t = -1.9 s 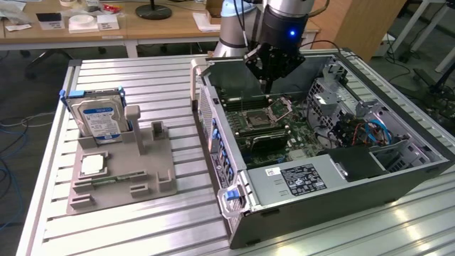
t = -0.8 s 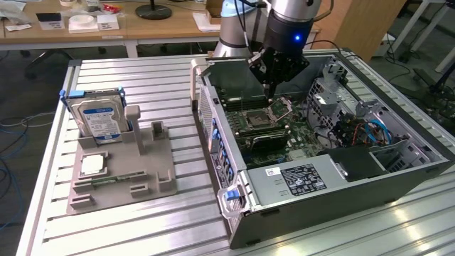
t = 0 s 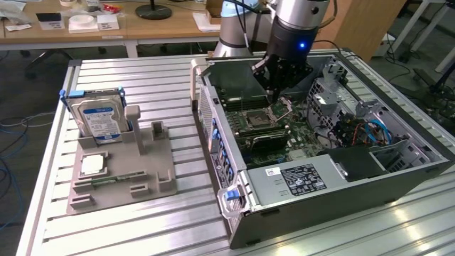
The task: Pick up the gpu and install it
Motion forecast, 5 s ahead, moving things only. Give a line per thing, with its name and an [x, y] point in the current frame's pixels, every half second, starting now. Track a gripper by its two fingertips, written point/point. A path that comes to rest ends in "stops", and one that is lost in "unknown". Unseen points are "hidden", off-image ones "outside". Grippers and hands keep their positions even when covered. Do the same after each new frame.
robot gripper: [273, 104]/[275, 104] [276, 107]/[278, 107] [279, 111]/[281, 111] [281, 116]/[283, 116] [280, 119]/[282, 119] [279, 121]/[281, 121] [279, 122]/[281, 122] [279, 122]/[281, 122] [279, 122]/[281, 122] [278, 123]/[280, 123] [272, 124]/[274, 124]

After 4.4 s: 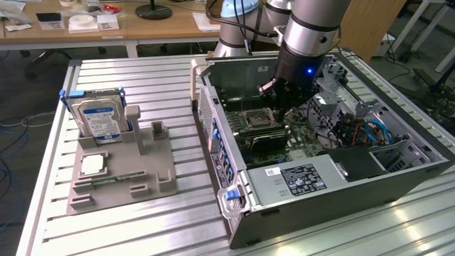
robot gripper: [279, 122]/[281, 122] [273, 123]/[275, 123] [268, 125]/[270, 125] [262, 126]/[264, 126] [259, 127]/[261, 127] [258, 129]/[260, 129] [258, 131]/[260, 131] [257, 133]/[259, 133] [256, 135]/[258, 135] [255, 138]/[257, 138] [254, 140]/[256, 140]

